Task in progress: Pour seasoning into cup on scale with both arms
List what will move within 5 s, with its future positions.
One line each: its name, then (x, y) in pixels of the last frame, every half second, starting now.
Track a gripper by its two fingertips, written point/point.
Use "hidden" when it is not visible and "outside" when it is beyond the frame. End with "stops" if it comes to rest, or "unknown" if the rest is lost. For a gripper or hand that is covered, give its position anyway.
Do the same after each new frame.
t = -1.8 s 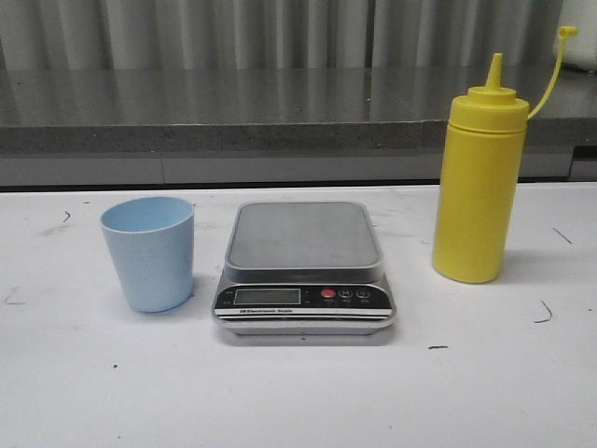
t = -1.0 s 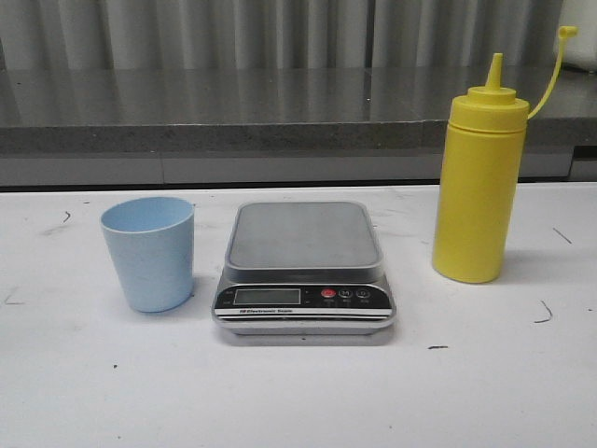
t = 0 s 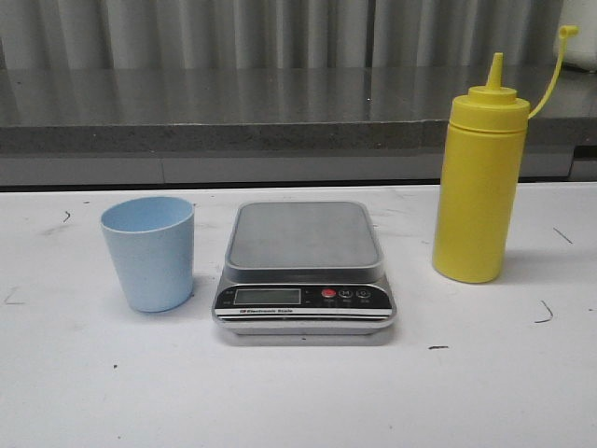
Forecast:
light blue cup: (151, 254) (151, 254) (151, 254) (151, 254) (156, 242) (160, 229) (201, 189) (272, 158) (299, 183) (296, 191) (295, 192)
robot's left gripper: outside outside outside (25, 176)/(82, 180) (99, 224)/(148, 229) (126, 242)/(135, 243) (161, 157)/(163, 157) (261, 159)/(263, 159) (273, 170)/(274, 170) (260, 173)/(288, 176) (208, 33)/(242, 32)

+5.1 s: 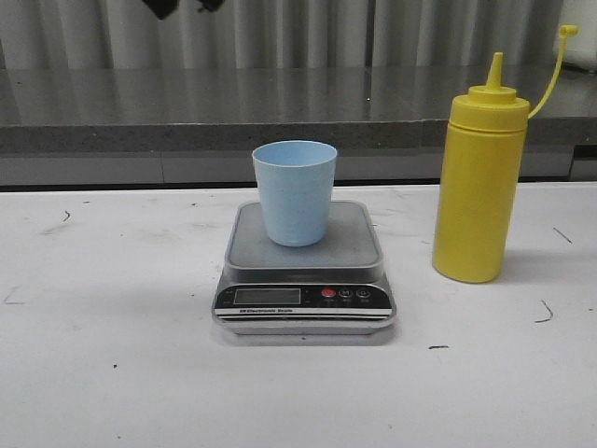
robot's left gripper: (176, 18)/(211, 15) outside outside outside stops
robot's right gripper: outside outside outside outside outside outside (516, 111)/(595, 96) (506, 170)/(587, 154) (472, 193)/(546, 182) (433, 188)/(498, 181) (425, 179)/(473, 174)

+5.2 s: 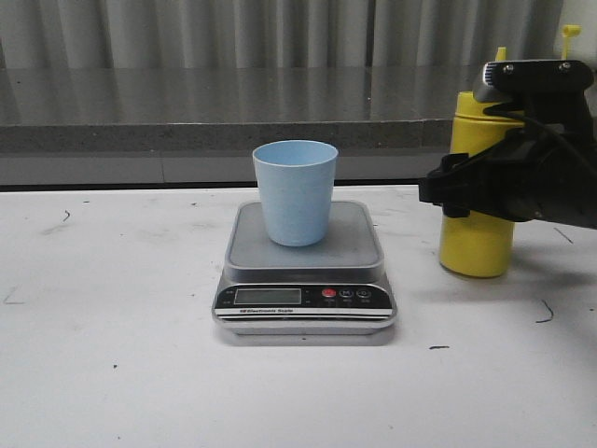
yellow squeeze bottle: (485, 176) (491, 86) (508, 15) (468, 61) (430, 41) (453, 47) (523, 13) (586, 91) (528, 136) (514, 154) (509, 167)
robot's right gripper: (426, 179)/(474, 175) (430, 108)/(478, 95) (475, 48)/outside (447, 91)/(436, 40) (411, 57)/(385, 11) (420, 81)/(423, 28) (474, 25)/outside (525, 99)/(581, 82) (462, 153)/(502, 138) (452, 160)/(493, 154) (447, 177)/(487, 166)

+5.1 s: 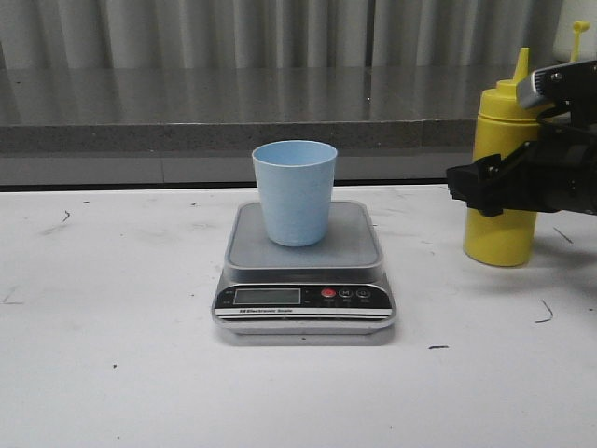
robot's right gripper: (445, 175)/(489, 163) (467, 184)/(523, 174) (516, 204)/(588, 200) outside outside outside outside outside outside stops

